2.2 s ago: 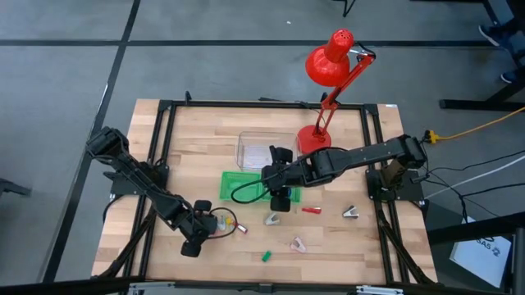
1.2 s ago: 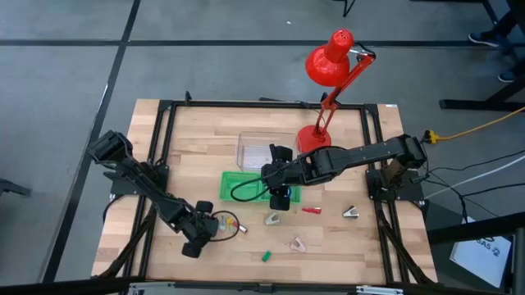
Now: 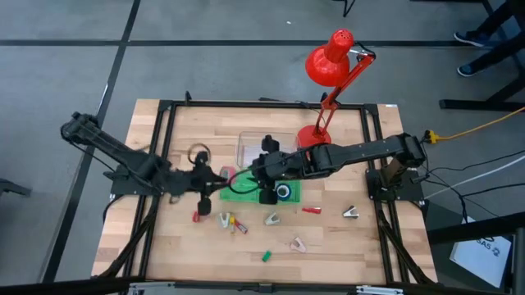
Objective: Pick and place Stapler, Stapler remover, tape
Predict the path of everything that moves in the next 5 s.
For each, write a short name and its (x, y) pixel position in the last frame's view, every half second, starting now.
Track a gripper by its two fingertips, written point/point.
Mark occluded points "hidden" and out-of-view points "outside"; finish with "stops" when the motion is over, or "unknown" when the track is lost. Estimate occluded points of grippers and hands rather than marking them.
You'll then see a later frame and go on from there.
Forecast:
pink tape roll: (227, 175) (221, 152) (225, 151) (230, 152) (238, 157) (263, 172) (281, 184) (283, 190) stops
robot's left gripper: (230, 181)/(231, 183) (222, 157)/(222, 159) (226, 158)/(226, 160) stops
robot's right gripper: (248, 178)/(249, 167) (232, 158)/(234, 147) (228, 154)/(229, 144) (228, 150)/(228, 143) (236, 152)/(236, 149) (265, 164)/(265, 162) (284, 178)/(283, 176) (284, 184)/(283, 181) stops

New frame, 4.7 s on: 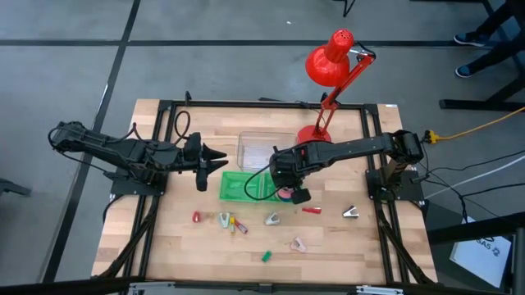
robot's left gripper: (227, 155)/(229, 161) (227, 155)/(229, 161) (227, 155)/(229, 161) (228, 159)/(229, 164) (224, 173)/(225, 179) (202, 201)/(205, 204) (193, 218)/(198, 219) (189, 215)/(195, 217) (189, 215)/(195, 216) (188, 214)/(200, 215) (189, 218)/(200, 220)
robot's right gripper: (285, 183)/(285, 183) (286, 183)/(286, 183) (285, 179)/(285, 179) (289, 174)/(288, 170) (309, 181)/(309, 177) (320, 185)/(320, 181) (316, 188)/(316, 184) (322, 183)/(321, 179) (325, 187)/(325, 183) stops

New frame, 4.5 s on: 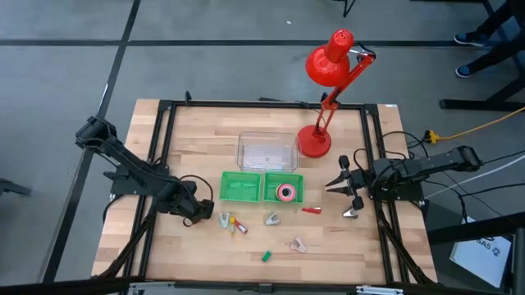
robot's left gripper: (188, 214)/(200, 215) (189, 218)/(200, 220) (194, 219)/(197, 220) (204, 220)/(206, 221) (214, 205)/(216, 207) (224, 186)/(225, 188) (234, 186)/(235, 189) (231, 179)/(232, 182) (234, 182)/(233, 185) stops

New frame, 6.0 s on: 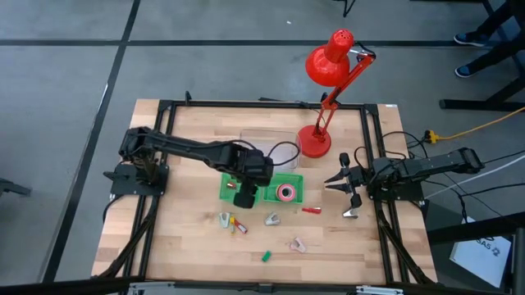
robot's left gripper: (259, 182)/(258, 189) (245, 203)/(242, 209) (235, 228)/(230, 231) (236, 232)/(230, 233) (236, 230)/(231, 232) (235, 231)/(232, 232) (240, 231)/(238, 233) (257, 225)/(254, 229) (260, 215)/(259, 218) (261, 193)/(261, 197) (261, 183)/(261, 187)

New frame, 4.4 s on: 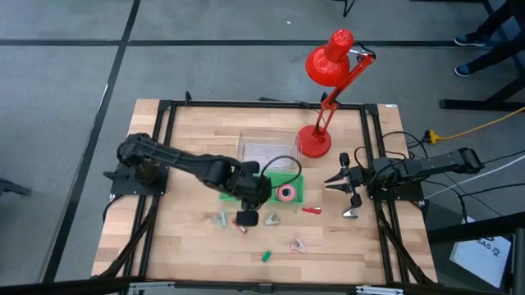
robot's left gripper: (261, 197)/(261, 201) (260, 181)/(260, 185) (251, 183)/(251, 186) (253, 180)/(253, 183) (253, 179)/(253, 185) (254, 179)/(254, 185) (256, 183)/(256, 189) (254, 197)/(251, 202) (246, 223)/(242, 228) (244, 231)/(238, 238) (244, 227)/(237, 236)

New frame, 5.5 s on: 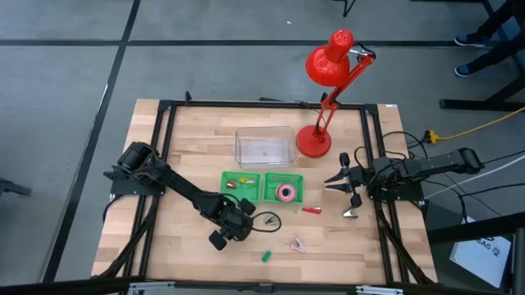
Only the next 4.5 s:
red and silver stapler: hidden (253, 225) (256, 225) (257, 225) (258, 226) (256, 229) (253, 216) (251, 204) (247, 191) (244, 183)
grey staple remover: (272, 220) (272, 220) (273, 219) (274, 218) (284, 212) stops
robot's left gripper: (244, 227)/(239, 233) (242, 231)/(242, 231) (245, 228)/(245, 228) (256, 224)/(252, 232) (260, 220)/(257, 229) (258, 228)/(256, 231) (255, 226)/(254, 228) (259, 214)/(258, 217) (244, 184)/(244, 187) (244, 182)/(244, 184)

